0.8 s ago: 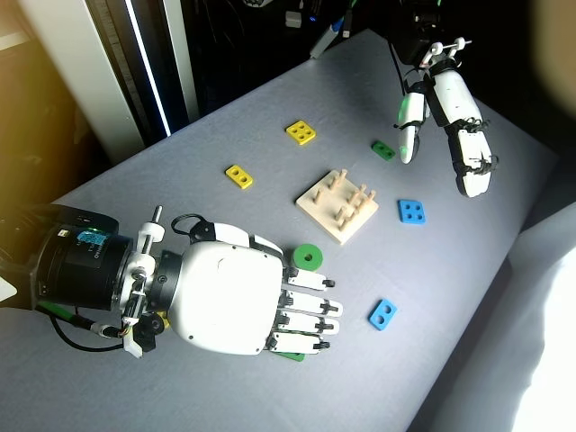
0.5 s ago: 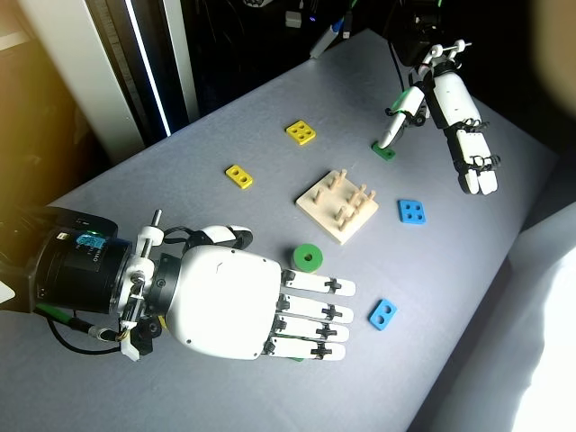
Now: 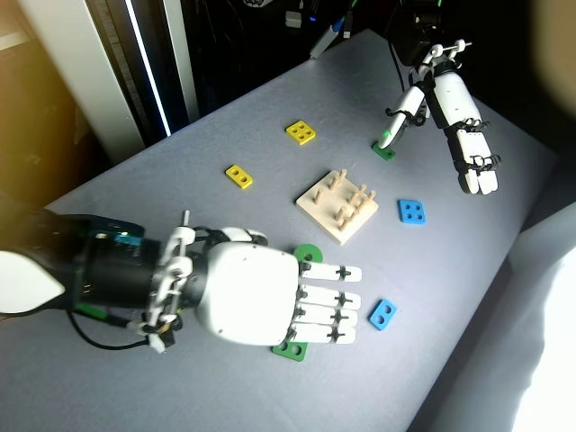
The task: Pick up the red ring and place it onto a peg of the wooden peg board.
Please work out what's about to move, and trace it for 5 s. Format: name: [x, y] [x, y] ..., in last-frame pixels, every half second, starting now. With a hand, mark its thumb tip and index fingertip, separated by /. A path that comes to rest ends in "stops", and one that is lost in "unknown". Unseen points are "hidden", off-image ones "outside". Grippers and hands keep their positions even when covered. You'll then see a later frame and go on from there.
green ring: [308, 257] [308, 257] [308, 257] [308, 257] [308, 257] [308, 256] [309, 255] [310, 254] [308, 251] [304, 230] [312, 202]
left robot hand: [265, 253]/[361, 274] [274, 254]/[358, 275] [284, 255]/[354, 275] [289, 254]/[351, 275] [291, 254]/[344, 273] [293, 253]/[340, 270] [295, 252]/[337, 268] [296, 252]/[334, 266] [295, 248]/[331, 261] [291, 229]/[329, 239] [301, 195]/[337, 200]

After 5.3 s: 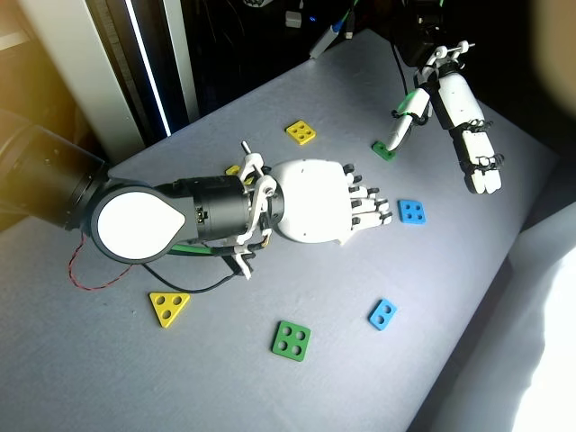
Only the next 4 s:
left robot hand: [307, 182]/[342, 178] [308, 174]/[342, 170] [310, 176]/[343, 171] [313, 183]/[347, 180] [312, 183]/[347, 180] [309, 190]/[344, 187] [307, 191]/[353, 187] [292, 191]/[376, 194] [271, 174]/[395, 189]
right robot hand: [389, 149]/[479, 193] [389, 152]/[479, 193] [386, 151]/[477, 195] [386, 151]/[477, 196] [385, 151]/[478, 195] [386, 151]/[478, 196] [385, 151]/[477, 195] [388, 148]/[482, 190] [402, 113]/[520, 145]

